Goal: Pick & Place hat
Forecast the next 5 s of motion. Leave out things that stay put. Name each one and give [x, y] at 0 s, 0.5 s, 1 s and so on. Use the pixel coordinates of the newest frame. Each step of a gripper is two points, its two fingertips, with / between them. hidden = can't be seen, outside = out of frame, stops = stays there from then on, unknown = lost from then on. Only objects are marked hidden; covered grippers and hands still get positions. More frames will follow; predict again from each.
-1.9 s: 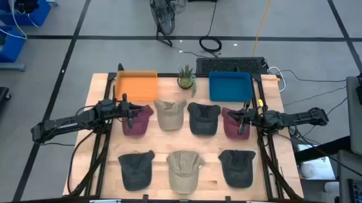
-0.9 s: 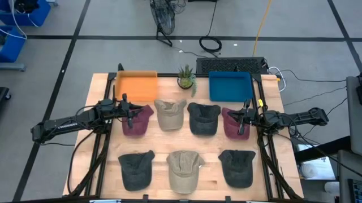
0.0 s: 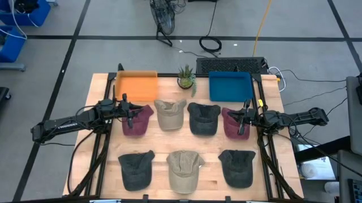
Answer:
robot's right gripper: [227, 114]/[227, 114] [227, 114]/[227, 114] [227, 114]/[227, 114] [227, 114]/[227, 114] [227, 114]/[227, 114] [227, 114]/[227, 114] [227, 114]/[227, 114] [228, 112]/[228, 112] [224, 115]/[224, 115] [218, 116]/[218, 115] [202, 120]/[203, 116]

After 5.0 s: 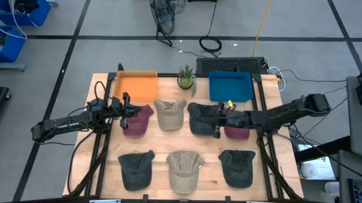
dark gray cap: [204, 118] [204, 118] [204, 118] [206, 114] [215, 98] [227, 81] [230, 83] [231, 85] stops
robot's right gripper: [202, 120]/[203, 116] [201, 121]/[202, 115] [201, 119]/[202, 116] [203, 118]/[203, 118] [215, 99]/[215, 98] [226, 80]/[226, 80] [227, 84]/[227, 84] [226, 85]/[226, 84] [225, 85]/[227, 81] [225, 88]/[227, 85] [222, 84]/[226, 82]

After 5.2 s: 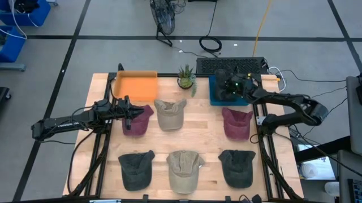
dark gray cap: [228, 85] [228, 86] [229, 88] [229, 89] [229, 90] [229, 90] [230, 92] [231, 95] [232, 96] [229, 93] [228, 92]
robot's right gripper: [220, 84]/[223, 82] [222, 89]/[224, 87] [225, 91]/[226, 90] [224, 95]/[226, 91] [227, 93]/[227, 92] [227, 91]/[227, 91] [232, 93]/[232, 93] [231, 93]/[231, 93] [231, 96]/[231, 96] [229, 90]/[229, 90] [228, 90]/[228, 89]

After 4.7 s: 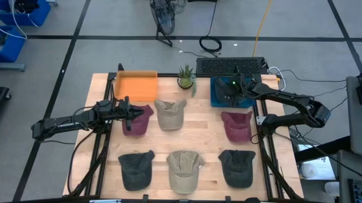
robot's right gripper: [227, 88]/[227, 88] [229, 92]/[229, 89] [227, 92]/[229, 89] [228, 107]/[229, 105] [227, 111]/[227, 110] [229, 108]/[229, 108] [233, 103]/[233, 103] [232, 99]/[232, 99] [232, 99]/[232, 99] [226, 102]/[227, 101] [219, 119]/[219, 117]

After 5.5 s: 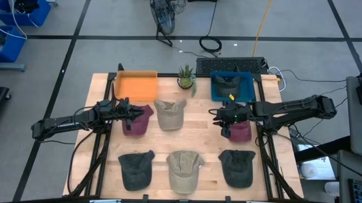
robot's left gripper: [145, 112]/[145, 113] [144, 115]/[144, 116] [144, 116]/[144, 118] [147, 114]/[147, 119] [150, 112]/[150, 119] [152, 106]/[153, 112] [161, 102]/[162, 108] [169, 108]/[169, 115] [172, 112]/[172, 119] [170, 109]/[171, 115] [169, 107]/[170, 114]
robot's right gripper: [212, 123]/[212, 120] [207, 122]/[208, 119] [207, 122]/[207, 119] [205, 123]/[205, 120] [205, 122]/[205, 119] [205, 114]/[205, 111] [206, 103]/[207, 100] [207, 108]/[208, 105] [207, 117]/[207, 114] stops

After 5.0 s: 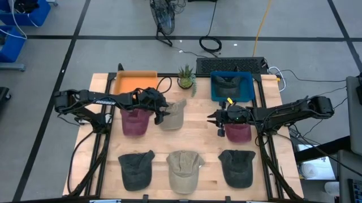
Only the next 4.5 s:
beige cap: [170, 114] [170, 114] [170, 114] [170, 112] [161, 103] [145, 88] [138, 82] [137, 84] stops
robot's left gripper: [169, 107]/[170, 114] [169, 108]/[170, 115] [170, 111]/[171, 115] [172, 112]/[172, 112] [159, 102]/[159, 103] [144, 84]/[144, 85] [138, 82]/[138, 82] [136, 86]/[136, 86] [138, 86]/[138, 86] [135, 83]/[136, 87]

